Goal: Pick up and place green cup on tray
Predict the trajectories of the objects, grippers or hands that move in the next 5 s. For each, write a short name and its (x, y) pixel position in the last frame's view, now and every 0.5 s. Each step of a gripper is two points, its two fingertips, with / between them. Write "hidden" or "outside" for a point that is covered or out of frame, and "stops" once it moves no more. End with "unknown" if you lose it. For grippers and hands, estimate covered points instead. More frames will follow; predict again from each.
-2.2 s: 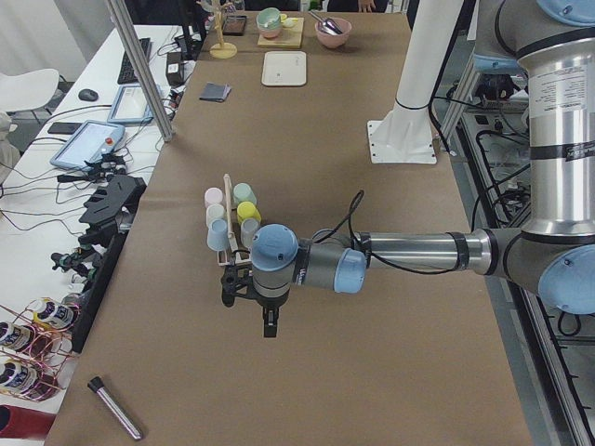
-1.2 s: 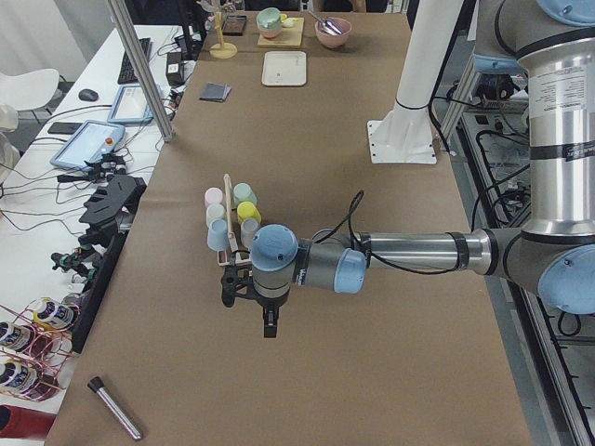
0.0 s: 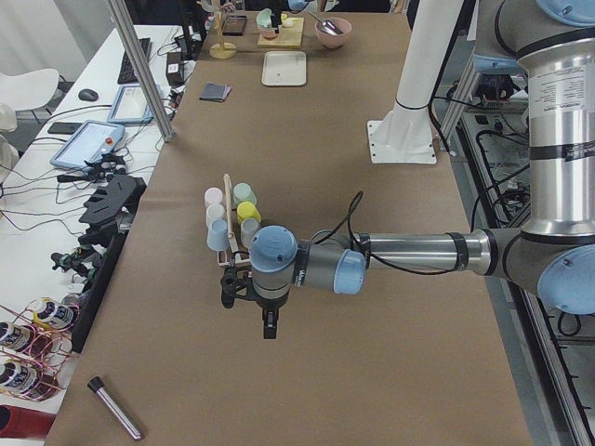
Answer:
cream rectangular tray: (284, 69) (284, 69) (284, 69) (284, 69) (284, 69) (284, 68) (284, 66) (281, 60) (279, 55) (275, 56) (268, 60)
robot's left gripper: (270, 331)/(271, 297) (269, 332)/(271, 297) (264, 311)/(268, 278) (249, 249)/(256, 221) (234, 187)/(248, 165) (235, 156)/(258, 145) (254, 146)/(278, 148) (254, 145)/(276, 159) (258, 156)/(275, 174) (261, 168)/(274, 188) (258, 179)/(270, 200)
robot's right gripper: (279, 34)/(281, 26) (281, 45)/(283, 37) (288, 51)/(289, 44) (292, 53)/(293, 47) (294, 55)/(294, 50) (295, 55)/(295, 52) (295, 54)/(295, 53) (293, 53)/(293, 52) (290, 45)/(290, 44) (288, 36)/(288, 36) (284, 38)/(284, 37)

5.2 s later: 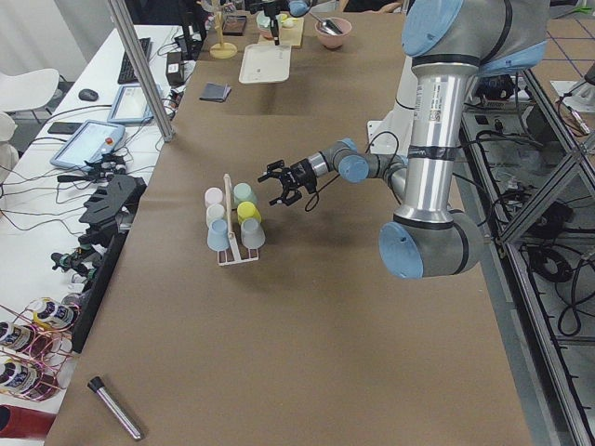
green cup: (244, 195) (244, 195) (244, 195) (244, 195) (244, 195) (244, 195) (244, 195) (243, 192) (242, 188) (243, 171) (244, 151)
cream rectangular tray: (266, 62) (264, 89) (264, 114) (272, 126) (280, 137) (287, 148) stops
robot's left gripper: (258, 182)/(269, 203) (259, 180)/(269, 201) (258, 182)/(268, 202) (255, 186)/(264, 205) (248, 186)/(258, 206) (245, 186)/(254, 206) (239, 190)/(248, 210) (236, 190)/(244, 209) (234, 187)/(241, 202) (229, 166)/(235, 182) (228, 142)/(234, 161)
robot's right gripper: (279, 45)/(279, 45) (275, 69)/(275, 69) (281, 92)/(281, 91) (289, 108)/(289, 108) (297, 117)/(297, 117) (299, 121)/(300, 120) (288, 111)/(289, 105) (282, 80)/(281, 73) (296, 49)/(292, 43) (301, 26)/(300, 19) (305, 14)/(307, 7)

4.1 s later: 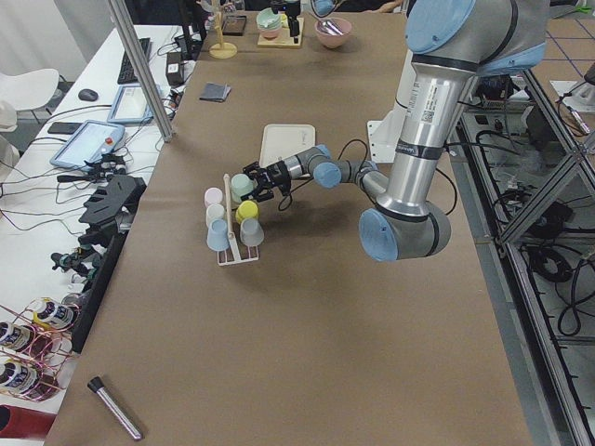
green cup: (242, 187) (243, 167) (244, 147) (249, 130) (264, 123) (277, 121) (283, 124) (285, 129) stops
robot's left gripper: (234, 183)/(240, 198) (228, 162)/(235, 179) (229, 136)/(235, 156) (237, 125)/(246, 141) (253, 123)/(266, 126) (269, 119)/(282, 116) (278, 128)/(291, 123) (279, 133)/(292, 125) stops
robot's right gripper: (297, 44)/(294, 38) (303, 24)/(301, 17) (305, 12)/(308, 6) (307, 8)/(310, 2) stops

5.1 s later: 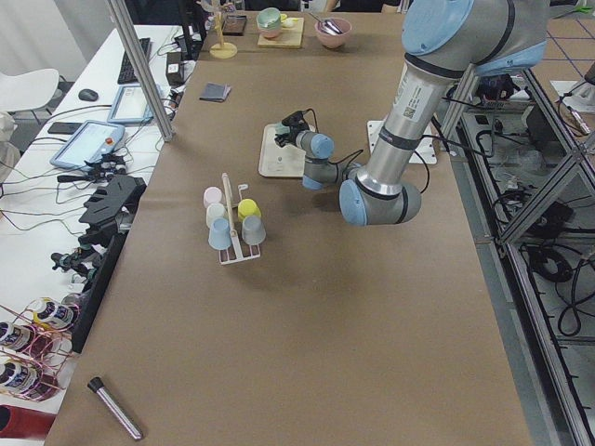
robot's left gripper: (277, 135)/(290, 127) (276, 136)/(293, 125) (277, 136)/(294, 126) (273, 129)/(291, 118) (236, 117)/(253, 107) (167, 139)/(182, 130) (162, 204)/(168, 184) (218, 263)/(218, 234) (245, 300)/(244, 269) (248, 316)/(249, 283) (246, 317)/(247, 285)

